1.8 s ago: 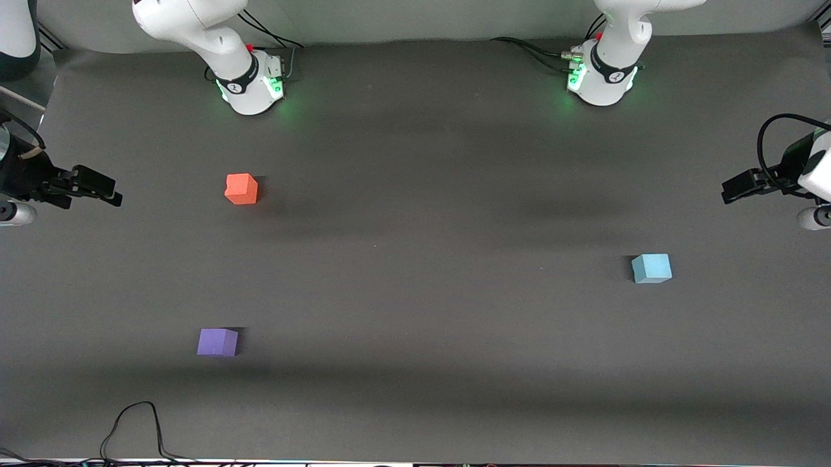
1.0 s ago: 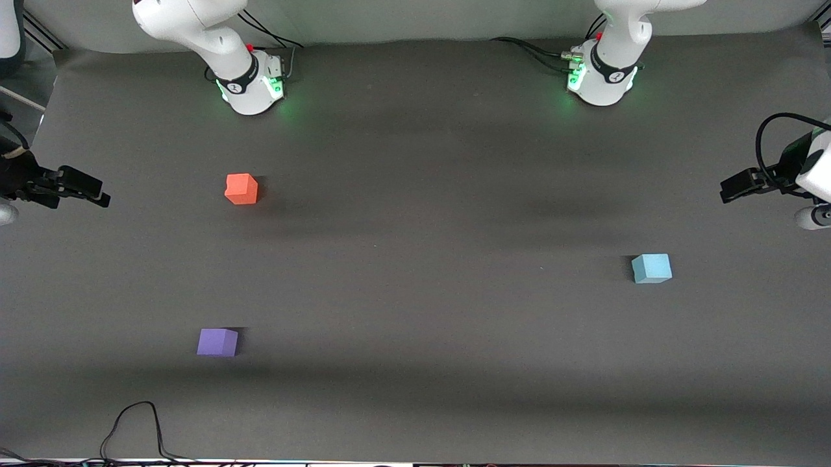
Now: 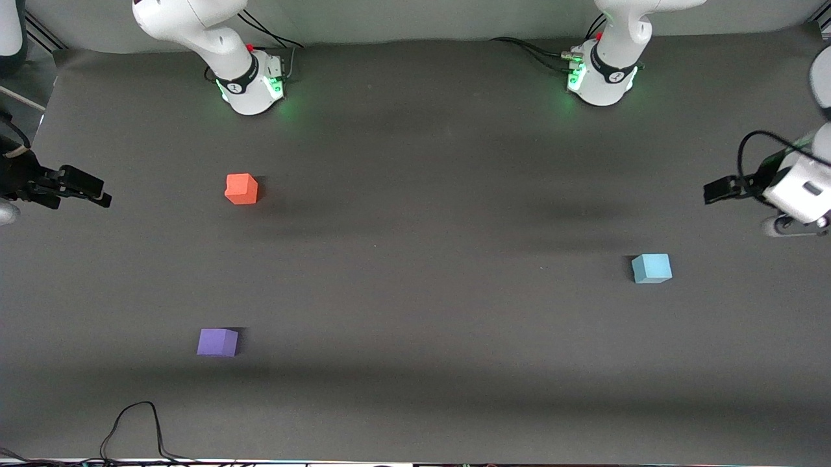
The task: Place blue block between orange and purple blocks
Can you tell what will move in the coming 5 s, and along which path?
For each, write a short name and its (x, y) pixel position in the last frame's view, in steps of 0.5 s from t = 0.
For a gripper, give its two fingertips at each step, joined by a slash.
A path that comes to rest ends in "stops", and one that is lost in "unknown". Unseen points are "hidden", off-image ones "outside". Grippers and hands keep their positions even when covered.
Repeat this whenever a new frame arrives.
light blue block: (652, 269) (652, 269) (652, 269) (656, 264) (672, 248) (688, 231) (619, 222) (533, 214) (462, 210) (439, 220) (416, 231)
robot's left gripper: (711, 201)/(762, 198) (669, 232)/(711, 232) (647, 265)/(684, 266) (634, 272)/(668, 272) (636, 274)/(666, 274) (672, 247)/(696, 246) (717, 184)/(745, 184) (605, 204)/(632, 198) (423, 230)/(446, 219) (387, 248)/(406, 239) (383, 255)/(412, 239)
robot's right gripper: (61, 204)/(108, 203) (58, 205)/(106, 203) (49, 204)/(97, 203) (49, 205)/(98, 203) (46, 205)/(94, 205) (44, 200)/(93, 199) (50, 193)/(98, 191) (53, 192)/(100, 190) (55, 192)/(103, 190) (59, 194)/(107, 191) (62, 195)/(109, 193)

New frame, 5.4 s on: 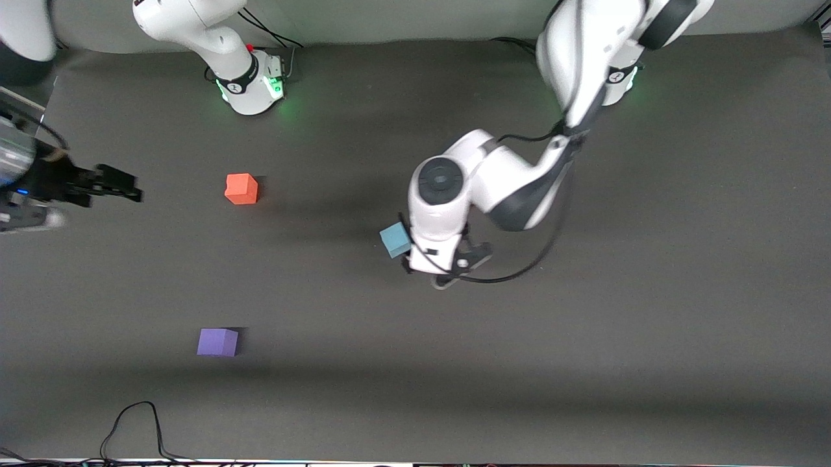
light blue block: (397, 239) (397, 239) (397, 239) (397, 239) (397, 239) (394, 240) (328, 262) (245, 282) (217, 273) (228, 266) (228, 265)
robot's left gripper: (415, 268)/(447, 246) (558, 267)/(598, 247) (679, 236)/(727, 225) (691, 228)/(743, 223) (678, 218)/(731, 214) (670, 213)/(722, 210) (667, 212)/(718, 209) (662, 211)/(713, 208) (660, 211)/(710, 208) (655, 209)/(706, 207) (667, 197)/(720, 195)
robot's right gripper: (92, 202)/(139, 197) (247, 232)/(288, 217) (345, 238)/(380, 219) (377, 245)/(407, 227) (379, 244)/(408, 227) (384, 241)/(403, 230) (334, 267)/(358, 264) (226, 272)/(248, 277) (207, 265)/(227, 269) (221, 258)/(240, 259) (213, 258)/(244, 260)

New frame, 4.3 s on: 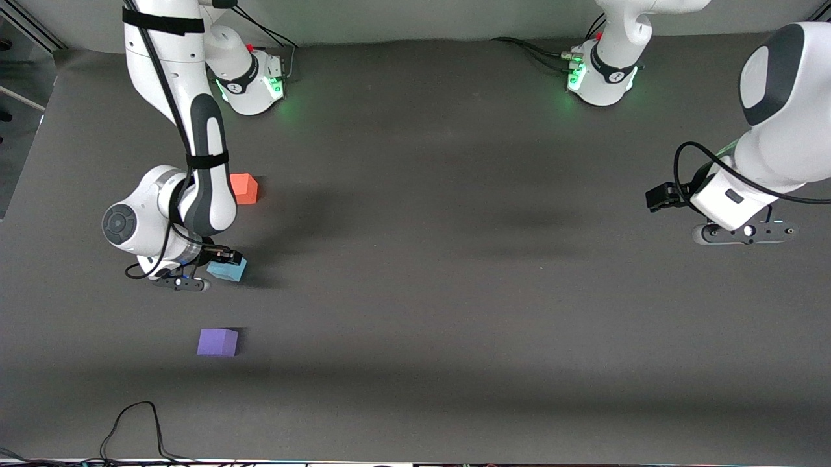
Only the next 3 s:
robot's left gripper: (655, 210)/(705, 208) (662, 201)/(715, 199) (668, 195)/(721, 193) (667, 195)/(720, 193) (670, 195)/(724, 193) (672, 196)/(726, 193) (676, 196)/(730, 193)
robot's right gripper: (219, 259)/(237, 261) (218, 257)/(242, 258) (181, 264)/(215, 267) (92, 240)/(130, 247) (77, 226)/(117, 236) (77, 194)/(119, 201) (93, 177)/(136, 183)

